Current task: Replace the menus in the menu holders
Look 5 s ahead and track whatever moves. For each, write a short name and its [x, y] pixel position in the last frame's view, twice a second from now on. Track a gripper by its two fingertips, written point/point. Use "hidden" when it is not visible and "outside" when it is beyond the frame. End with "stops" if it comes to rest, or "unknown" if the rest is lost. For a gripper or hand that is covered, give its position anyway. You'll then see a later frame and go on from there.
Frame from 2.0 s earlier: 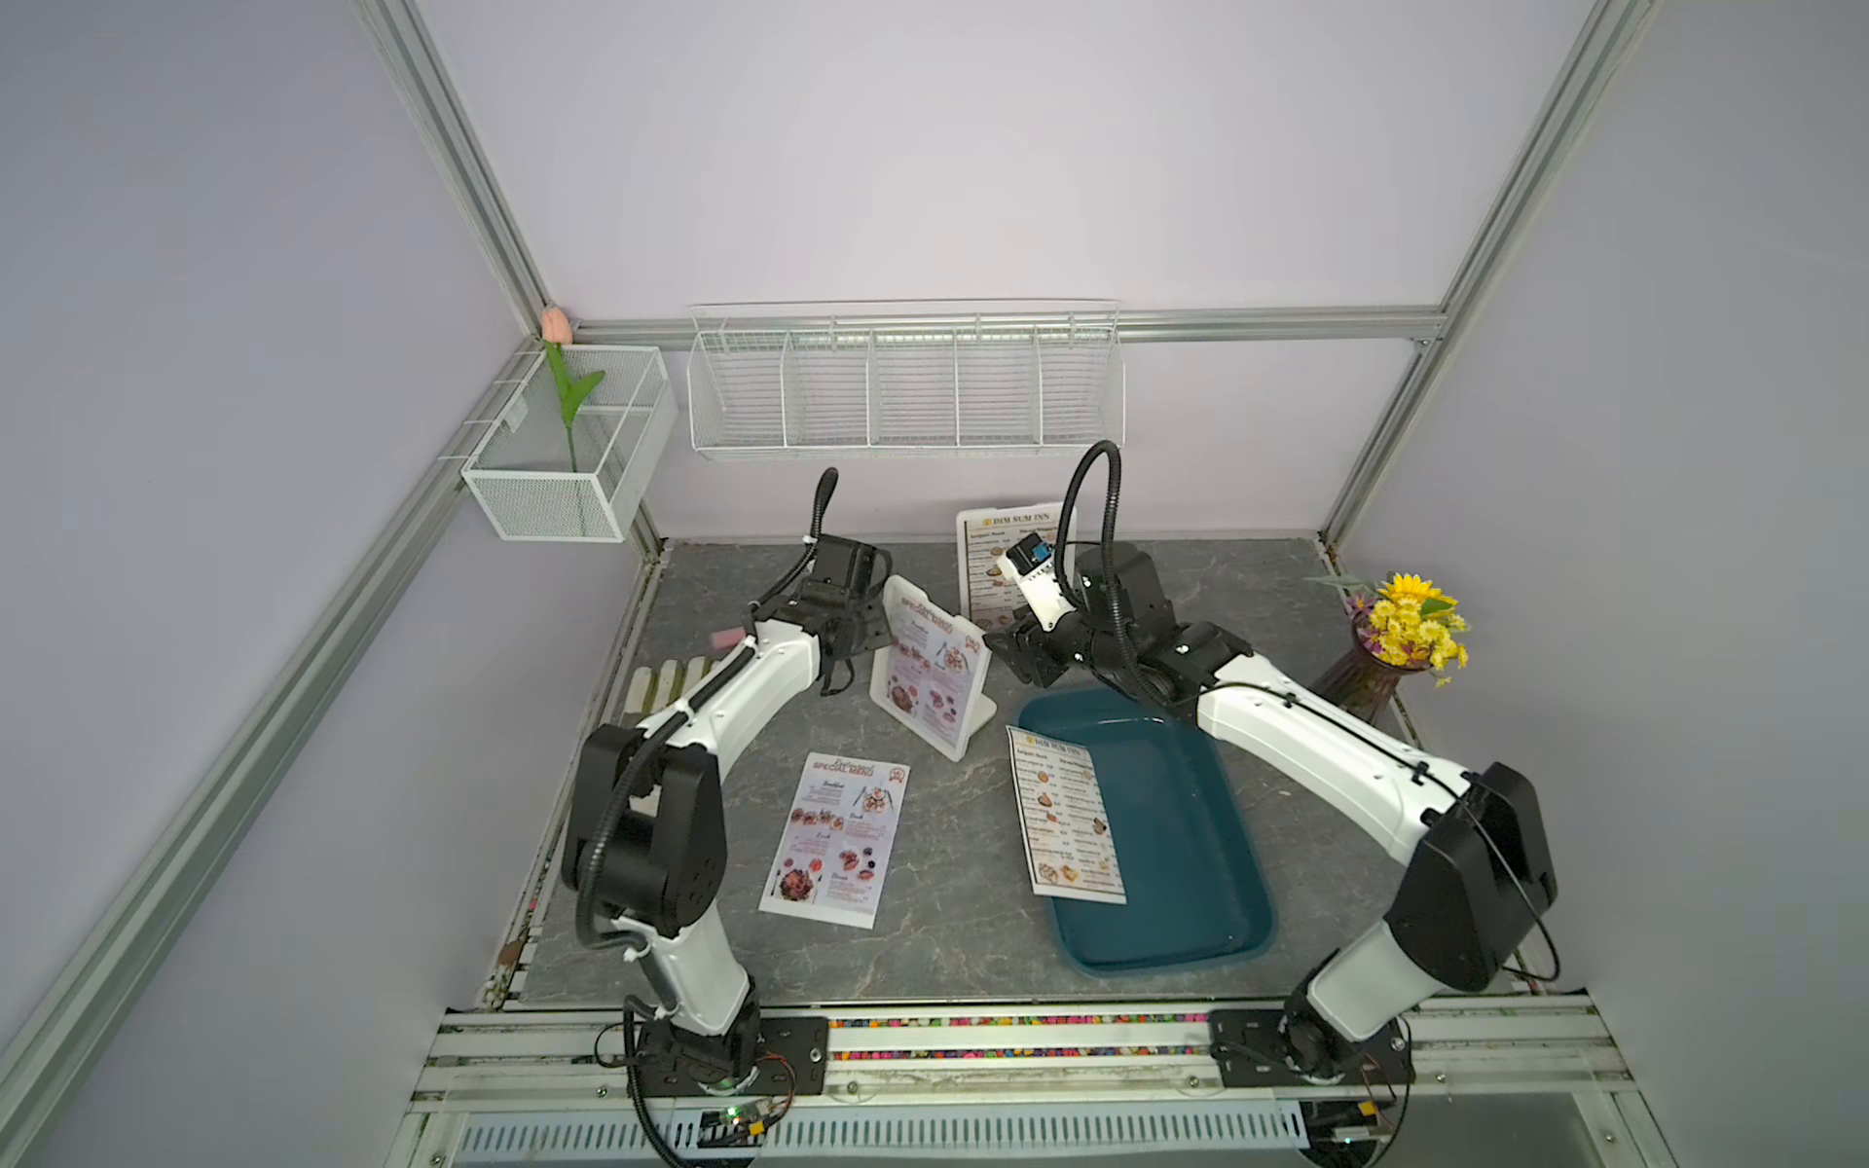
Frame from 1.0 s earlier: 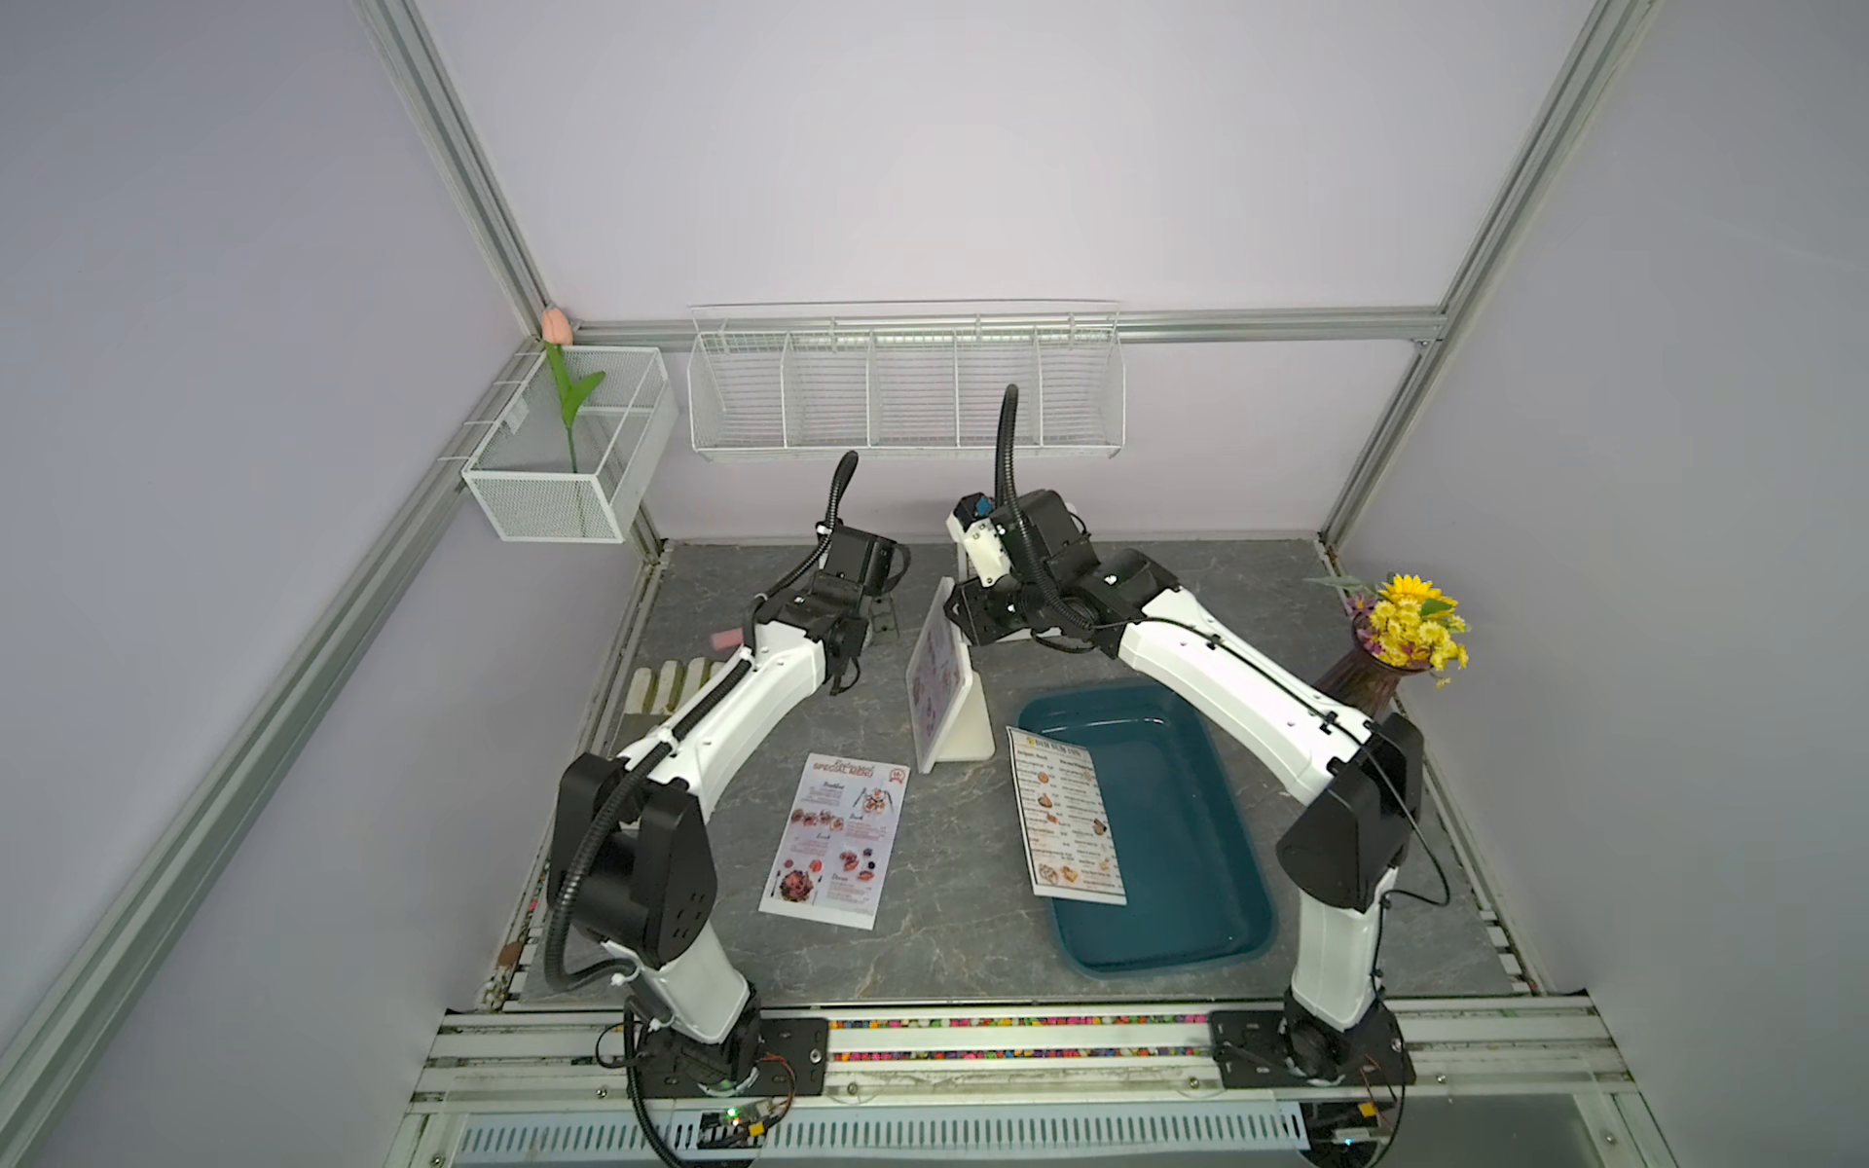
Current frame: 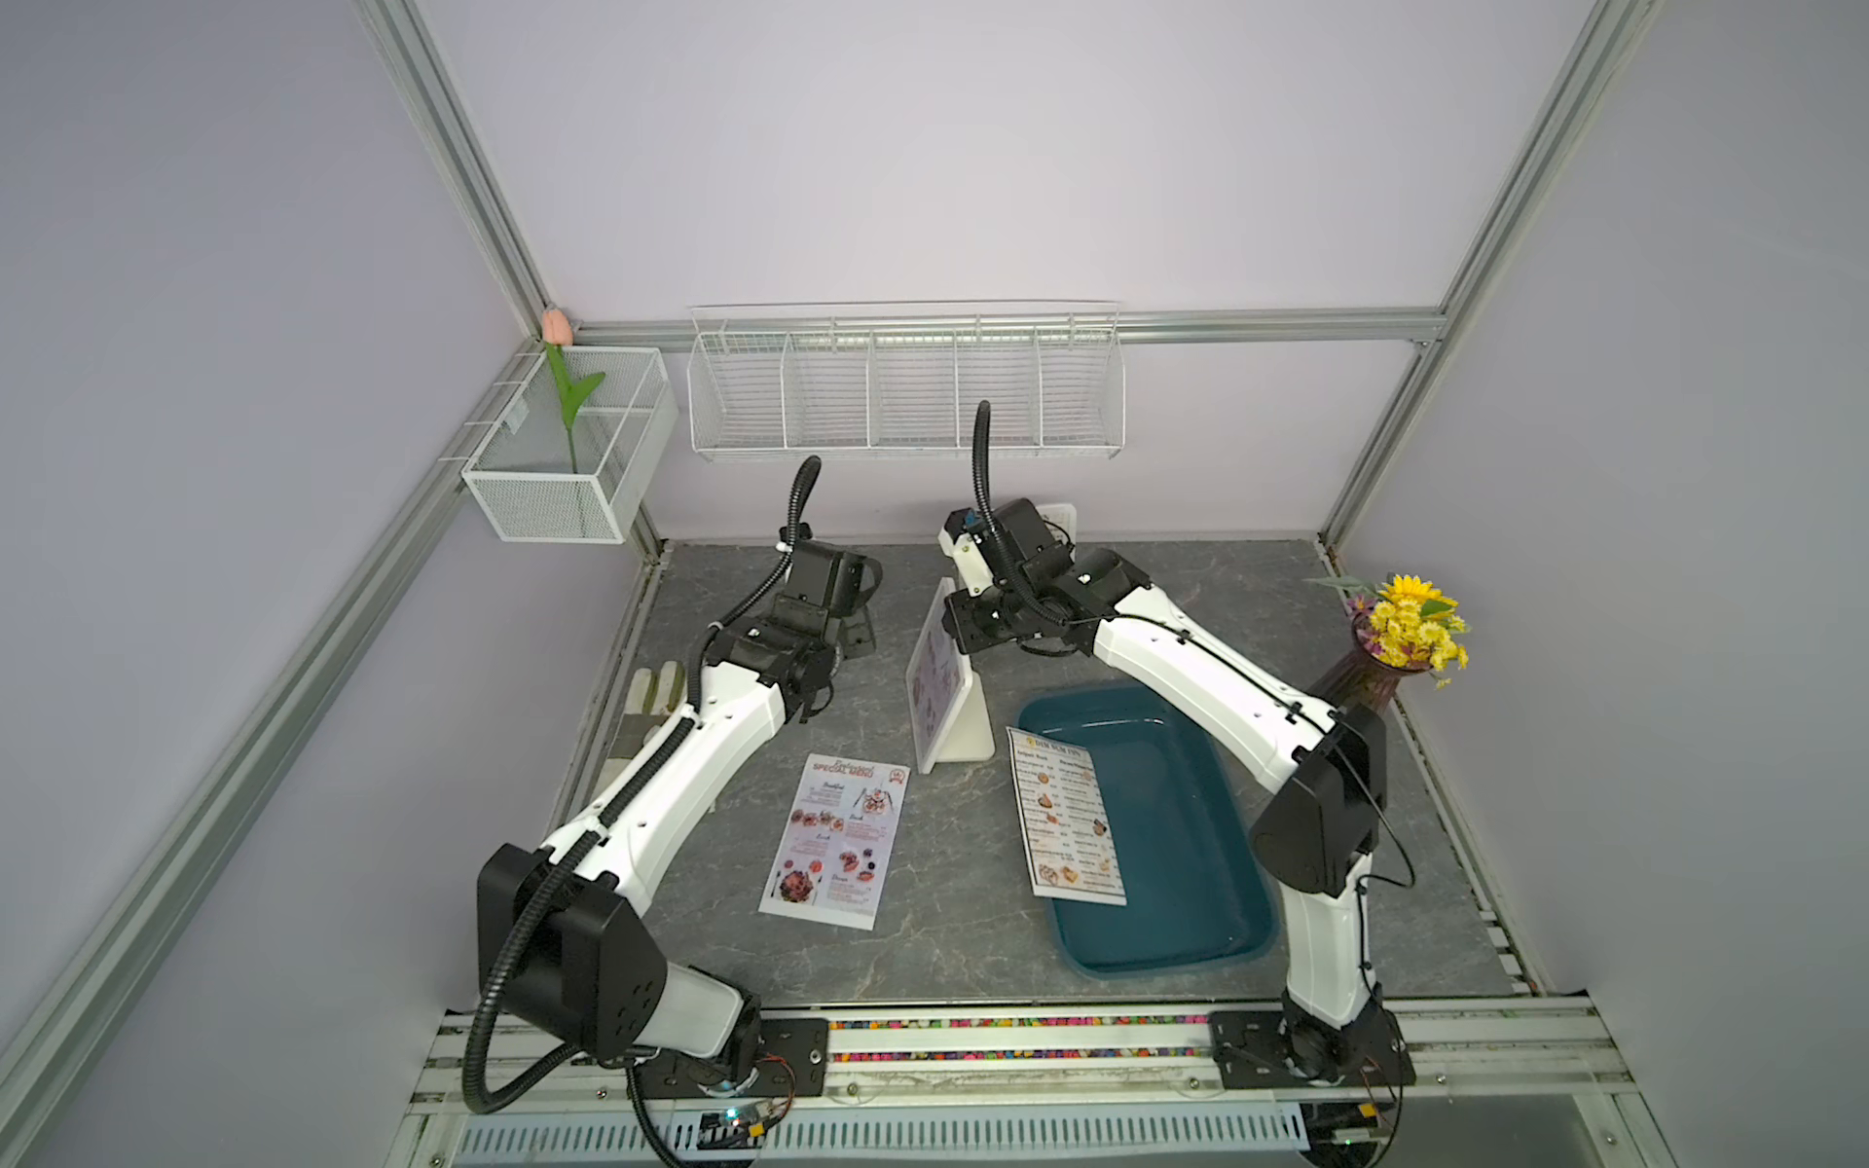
pink special menu sheet: [937, 675] [934, 672] [934, 675] [937, 675] [937, 675] [937, 675] [937, 675] [937, 672] [941, 657] [967, 572] [907, 647]
left gripper: [873, 628]/[859, 654] [867, 634]/[850, 657] [867, 634]/[850, 657] [870, 634]/[853, 657] [870, 634]/[853, 657] [870, 634]/[853, 657] [870, 634]/[853, 657] [869, 634]/[852, 657] [865, 634]/[848, 657] [841, 620]/[824, 645] [797, 611]/[779, 637]
right gripper: [943, 616]/[958, 642] [940, 622]/[949, 637] [949, 619]/[958, 637] [958, 613]/[970, 639] [955, 613]/[967, 637] [951, 615]/[963, 637] [949, 616]/[958, 632] [950, 613]/[956, 621] [954, 594]/[960, 602] [971, 517]/[977, 526] [912, 591]/[918, 600]

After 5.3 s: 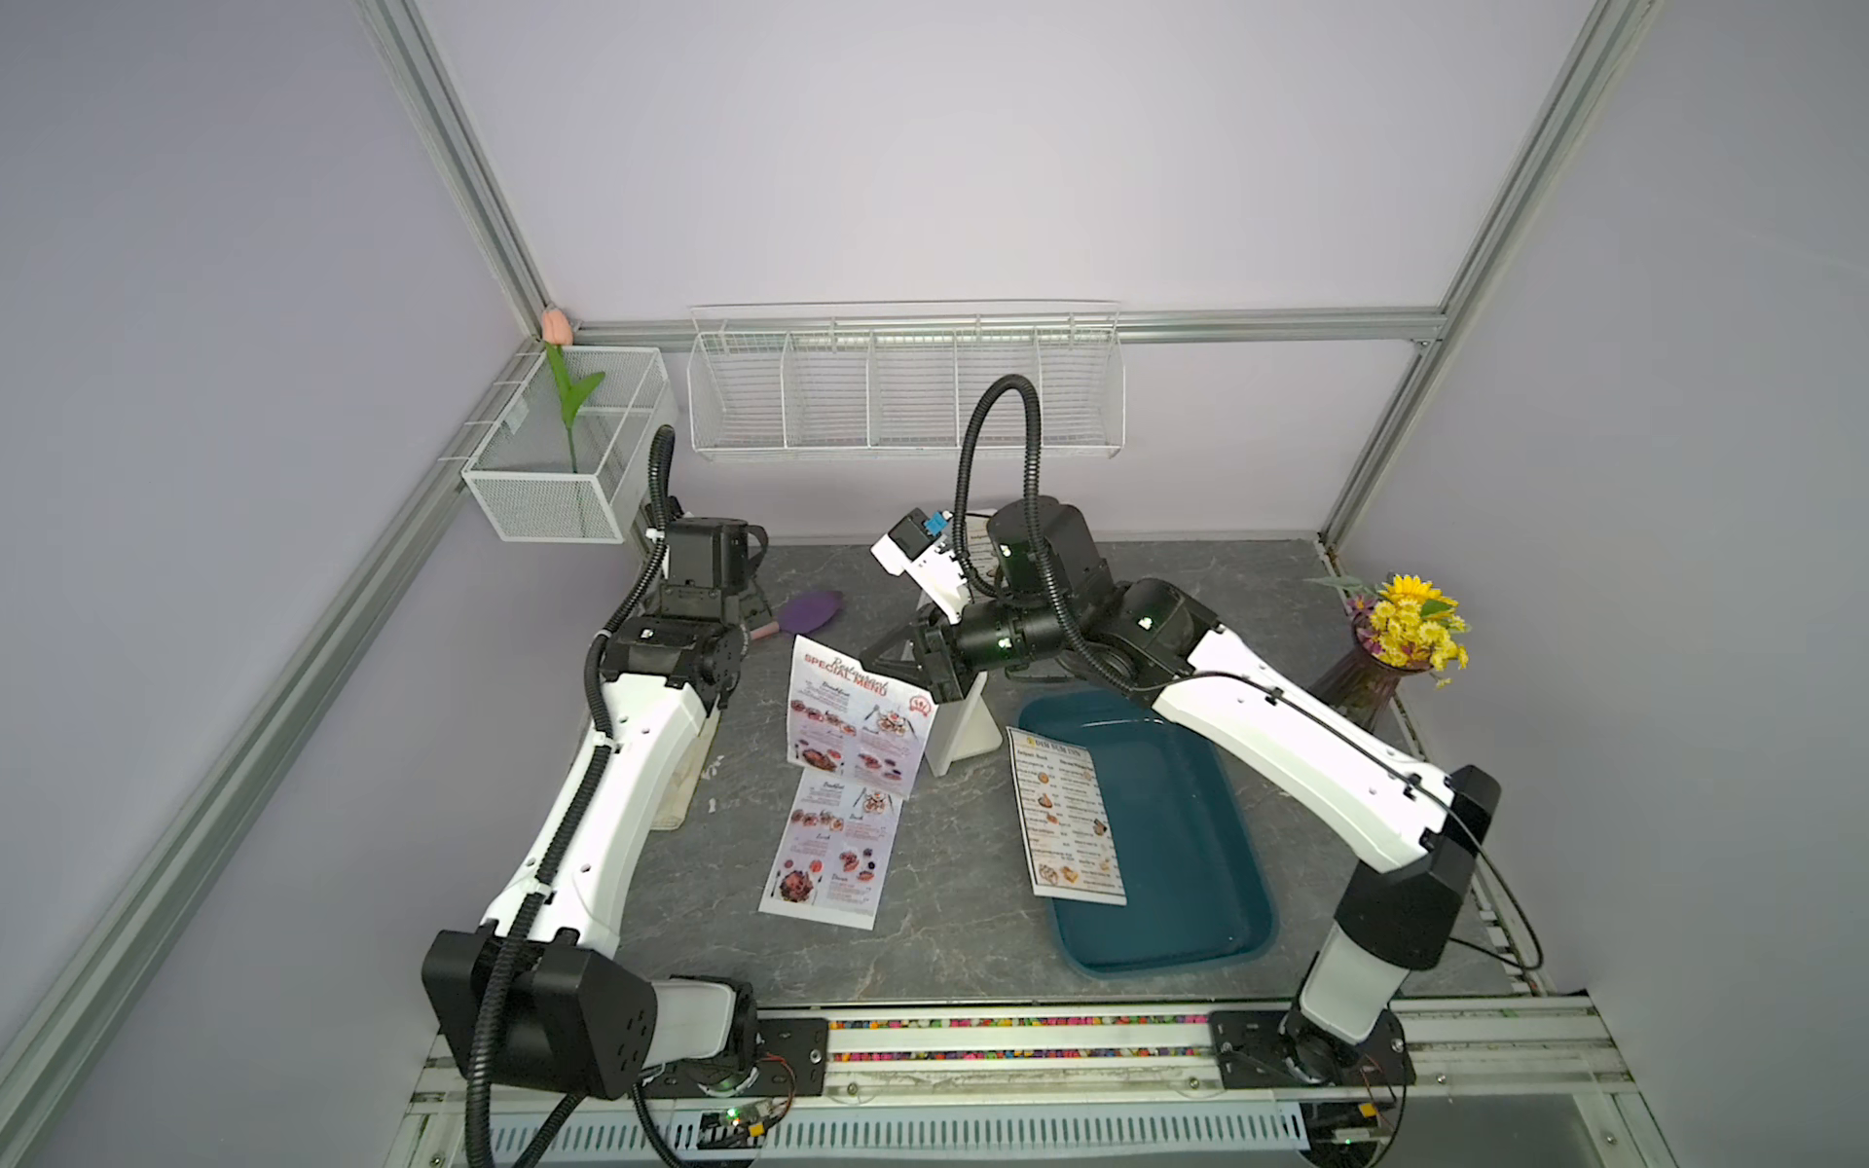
pink special menu sheet: [859, 718] [840, 768] [821, 818] [806, 858] stops
dim sum menu sheet: [1066, 815] [1066, 815] [1066, 815] [1066, 815] [1066, 815] [1066, 815] [1064, 815] [1056, 804] [1049, 769] [1057, 689] [1051, 657]
left gripper: [768, 607]/[751, 634] [812, 646]/[798, 674] [856, 685]/[844, 715] [920, 736]/[912, 767] [1038, 815]/[1032, 845] [1046, 804]/[1037, 832] [1050, 797]/[1043, 820] [1053, 788]/[1047, 804] [1062, 760]/[1057, 771] [1059, 699]/[1053, 708] [1040, 660]/[1034, 669]
right gripper: [864, 660]/[870, 669] [911, 678]/[927, 694] [958, 695]/[983, 719] [1016, 723]/[1041, 752] [1097, 776]/[1094, 802] [1086, 773]/[1080, 796] [1071, 770]/[1065, 793] [1072, 763]/[1067, 786] [1079, 751]/[1079, 772] [1088, 732]/[1109, 759] [1101, 692]/[1110, 730]

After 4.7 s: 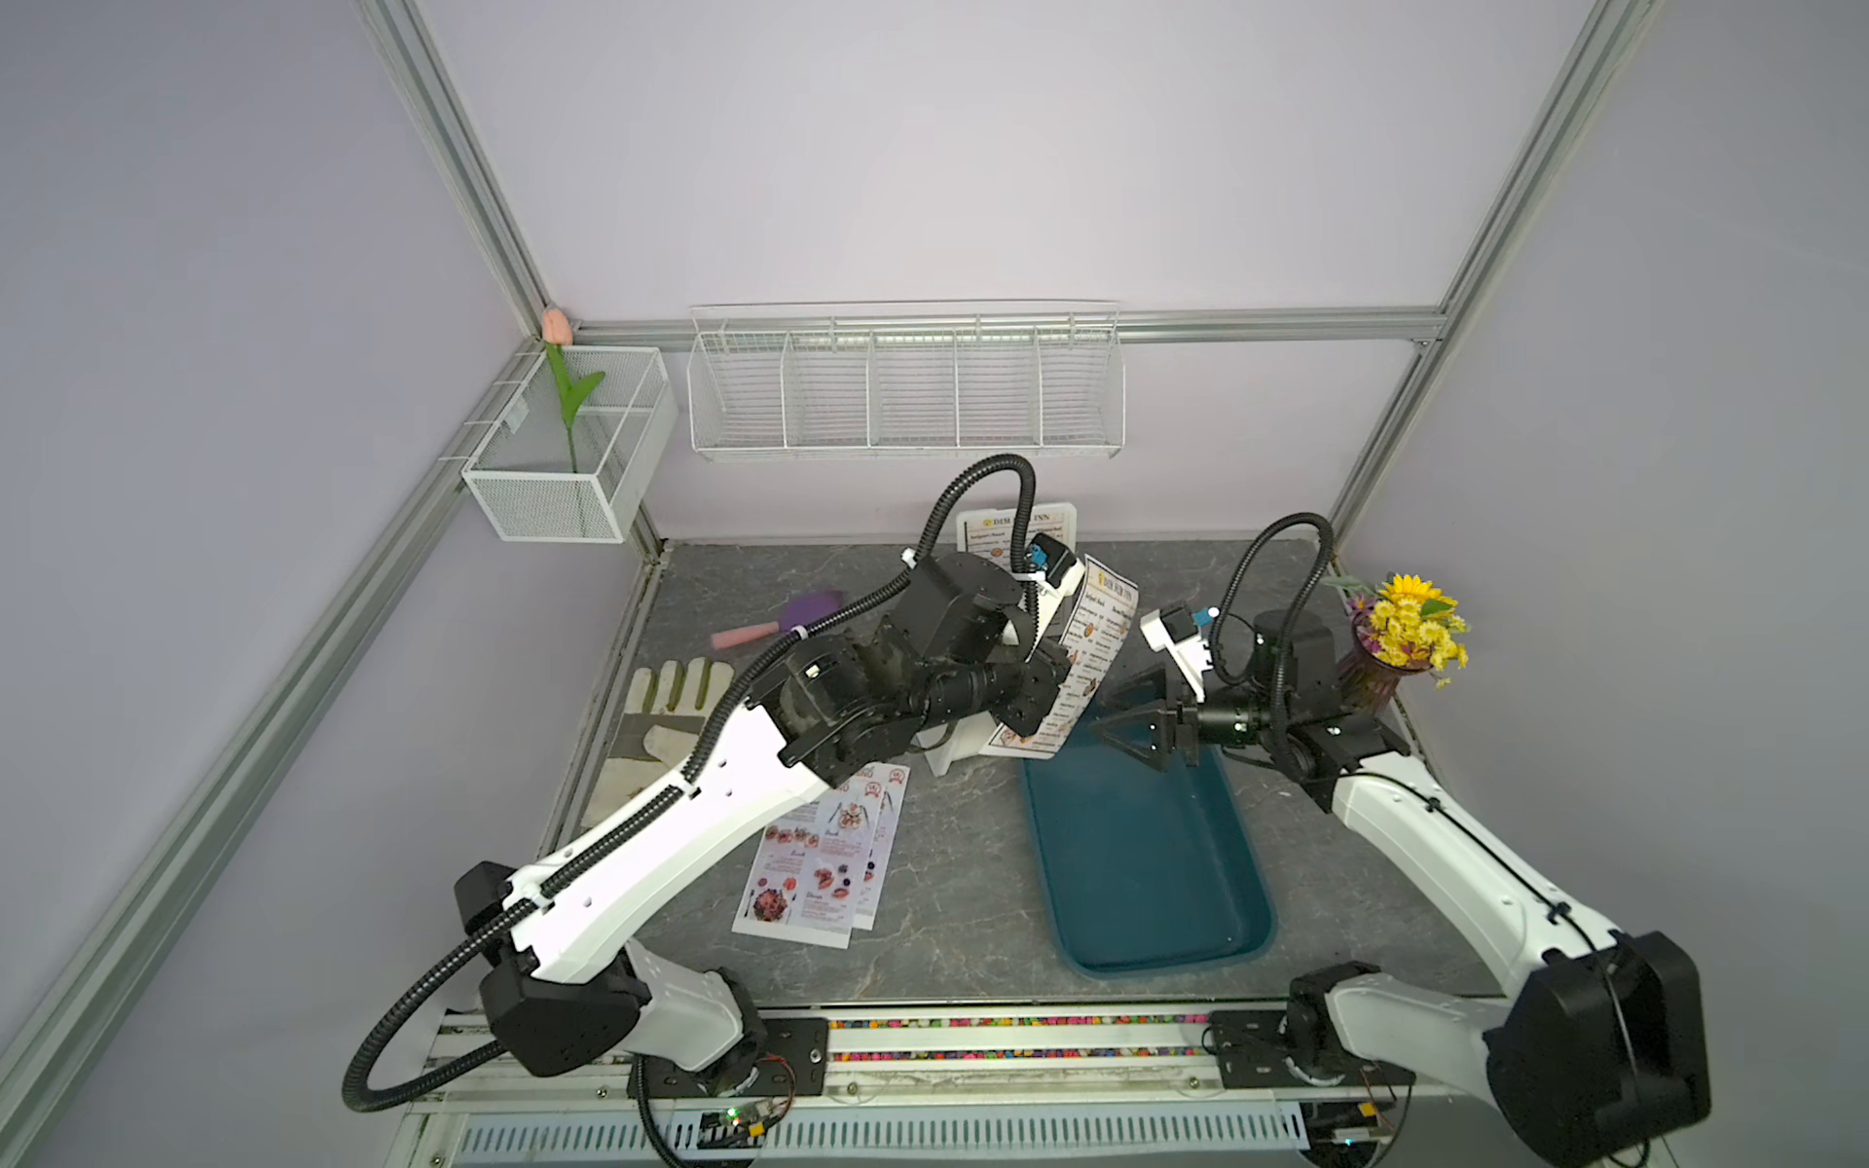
dim sum menu sheet: [1060, 657] [1053, 663] [1059, 669] [1067, 663] [1069, 657] [1073, 651] [1077, 644] [1081, 638] [1092, 613] [1075, 596] [1029, 614]
left gripper: [1057, 675]/[1051, 683] [1040, 660]/[1034, 669] [1046, 662]/[1040, 671] [1048, 659]/[1042, 668] [1031, 642]/[1025, 651] [1037, 638]/[1031, 647] [1043, 634]/[1038, 643] [1046, 629]/[1040, 638] [994, 628]/[987, 646] [925, 646]/[916, 674] [920, 660]/[911, 686]
right gripper: [1092, 724]/[1121, 753] [1100, 683]/[1103, 721] [1100, 671]/[1090, 701] [1105, 672]/[1090, 688] [1107, 666]/[1098, 677] [1108, 652]/[1100, 663] [1109, 639]/[1102, 648] [1111, 626]/[1105, 635] [1114, 608]/[1109, 617] [1086, 593]/[1083, 602] [1039, 597]/[1036, 606]

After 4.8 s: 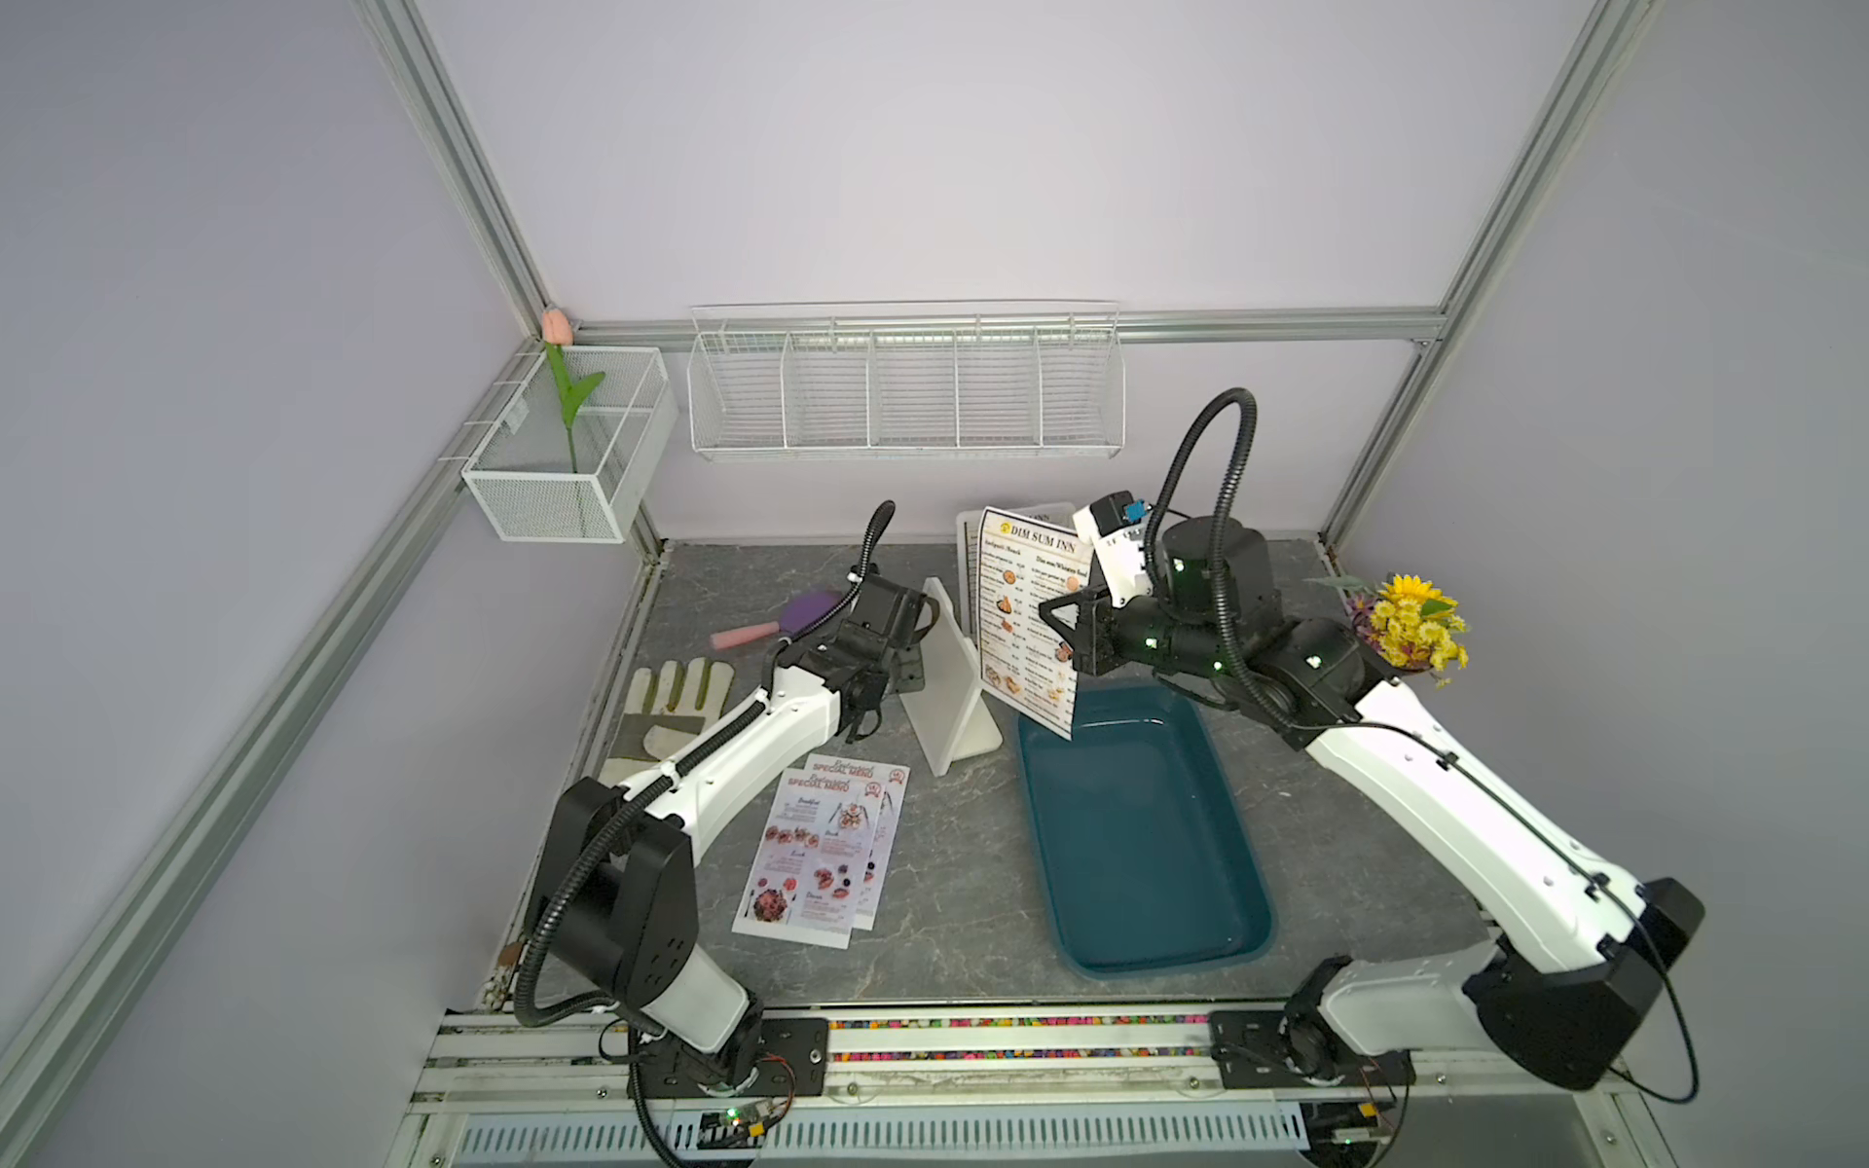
dim sum menu sheet: [1031, 619] [1025, 605] [1027, 599] [1017, 597] [1002, 588] [983, 573] stops
right gripper: [1043, 602]/[1040, 610] [1034, 591]/[1031, 599] [1033, 586]/[1030, 595] [1026, 580]/[1023, 589] [1008, 570]/[1005, 579] [991, 556]/[988, 565] [982, 549]/[979, 557] [986, 561]/[983, 570] stops

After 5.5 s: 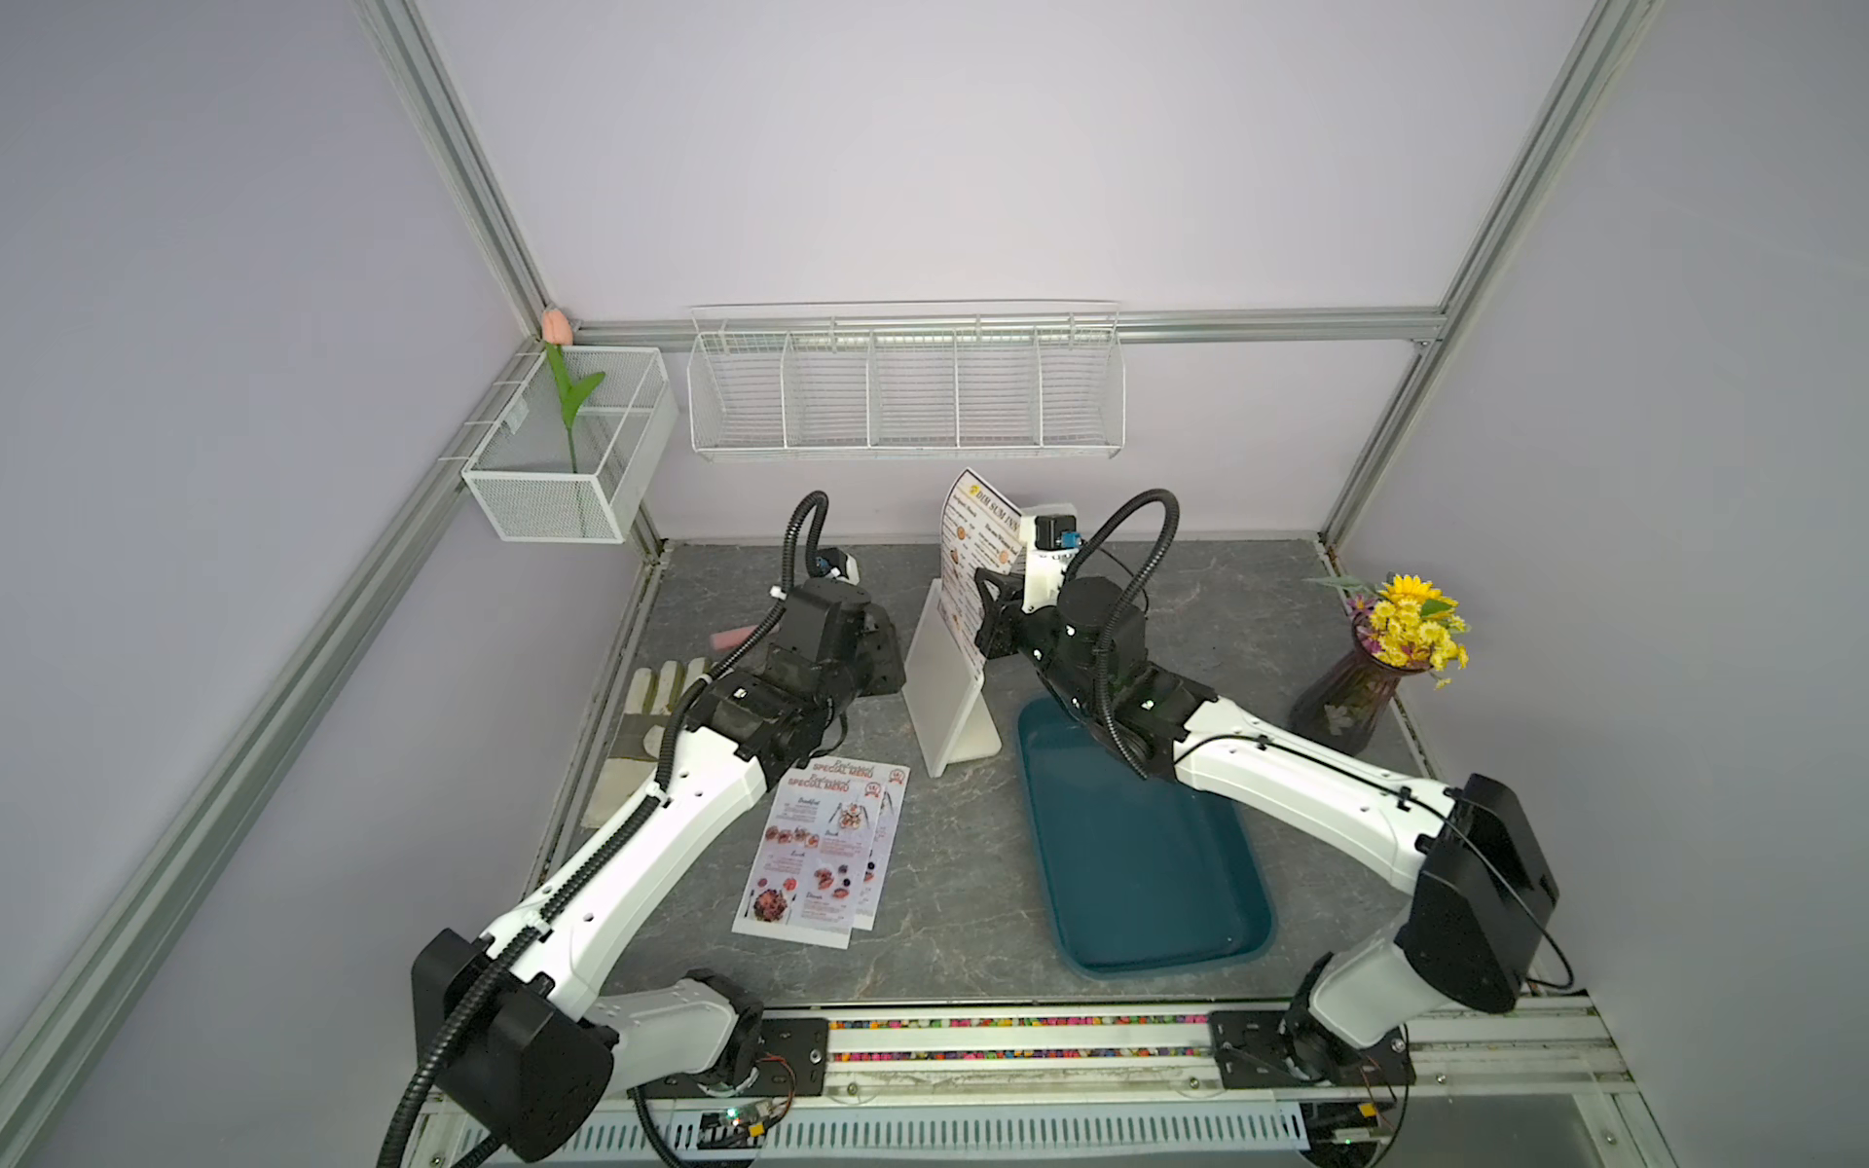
dim sum menu sheet: [981, 569] [981, 557] [981, 555] [981, 558] [981, 564] [978, 580] [972, 595] [969, 595] [967, 588] [967, 603] [970, 608]
right gripper: [978, 569]/[975, 578] [978, 566]/[975, 575] [978, 564]/[975, 573] [977, 567]/[975, 576] [976, 573]/[973, 582] [968, 589]/[965, 598] [967, 604]/[964, 613] [971, 611]/[968, 620] [972, 618]/[969, 627] [977, 628]/[972, 637] [996, 629]/[984, 644]

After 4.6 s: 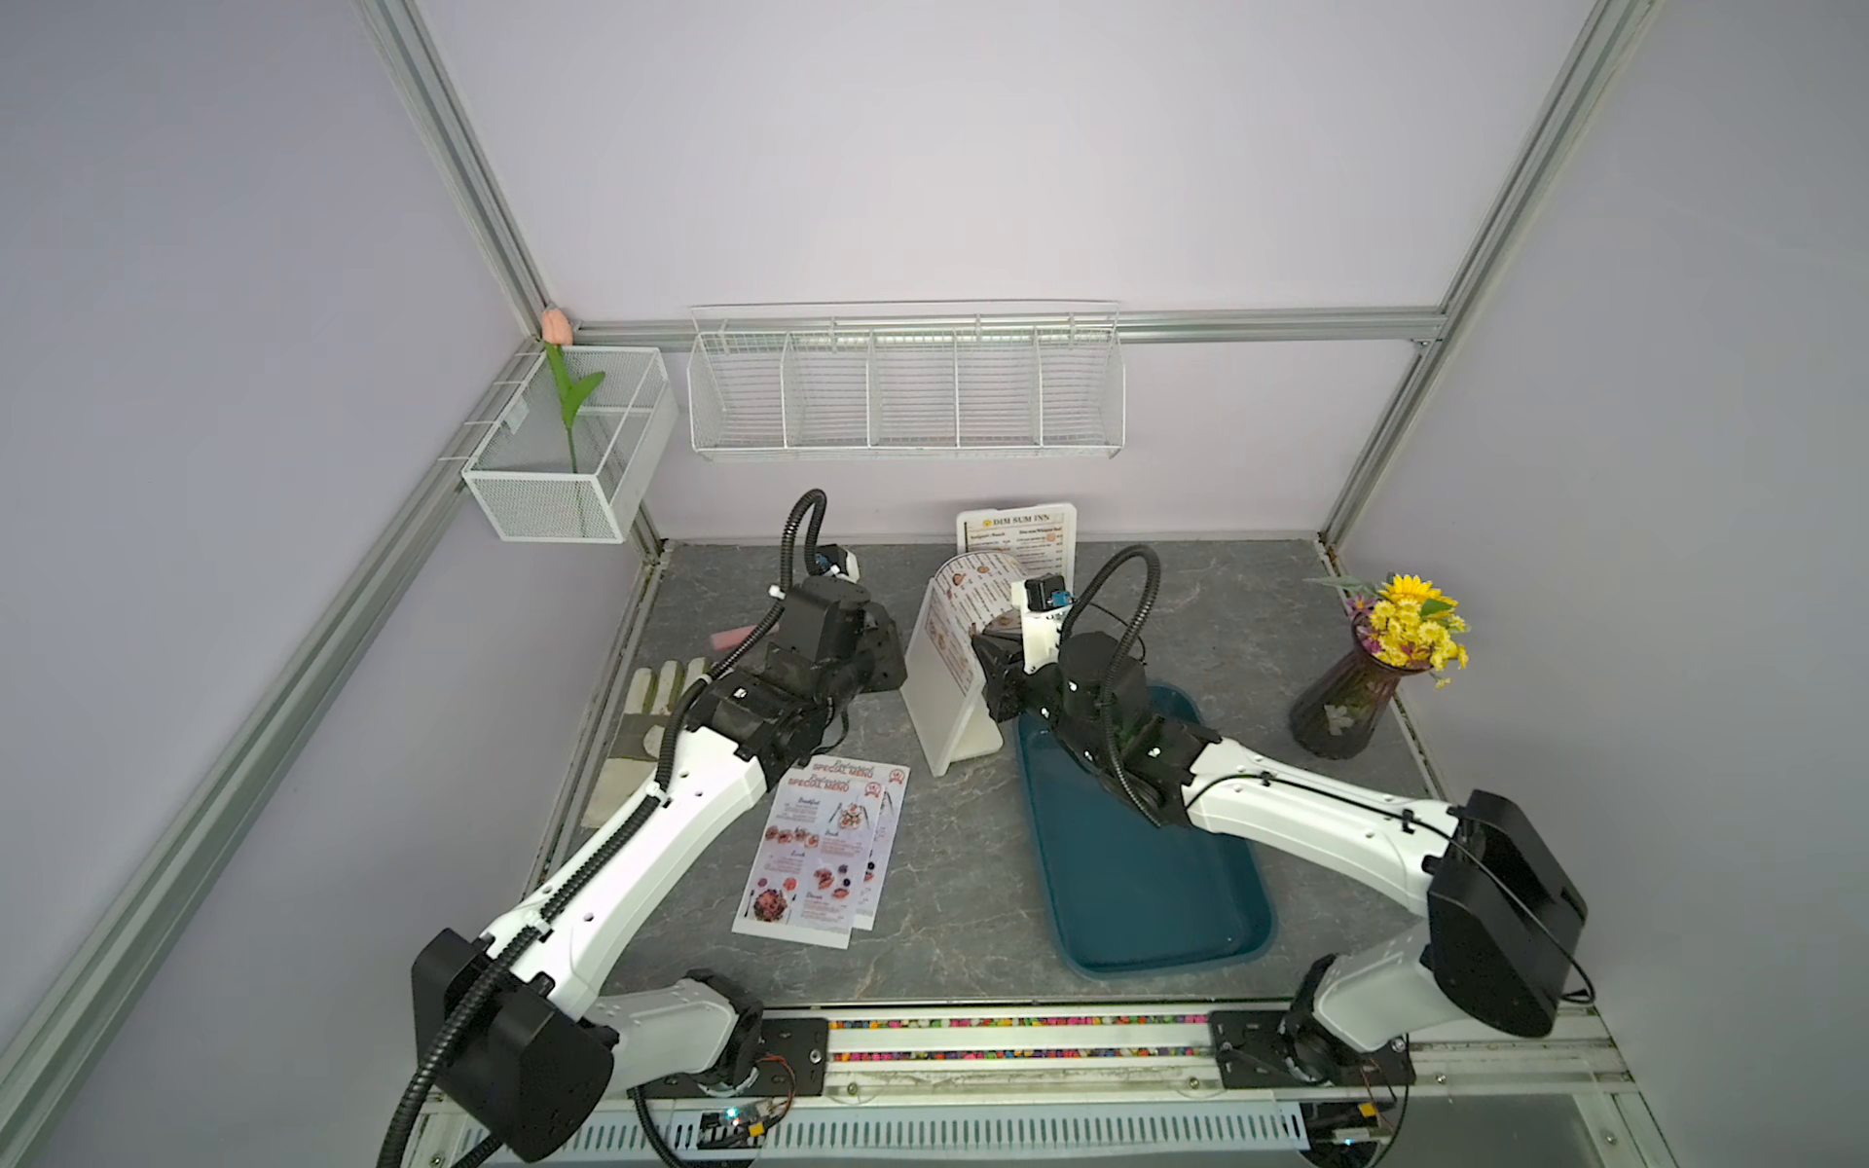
right gripper: [978, 631]/[972, 639] [1000, 627]/[994, 646] [1025, 613]/[1040, 645] [1038, 596]/[1062, 624] [1008, 581]/[1043, 613] [1009, 567]/[1034, 594] [1016, 554]/[1029, 573] [1024, 554]/[1030, 567] [1020, 565]/[1023, 575] [1006, 577]/[1009, 586] [999, 584]/[1002, 593]

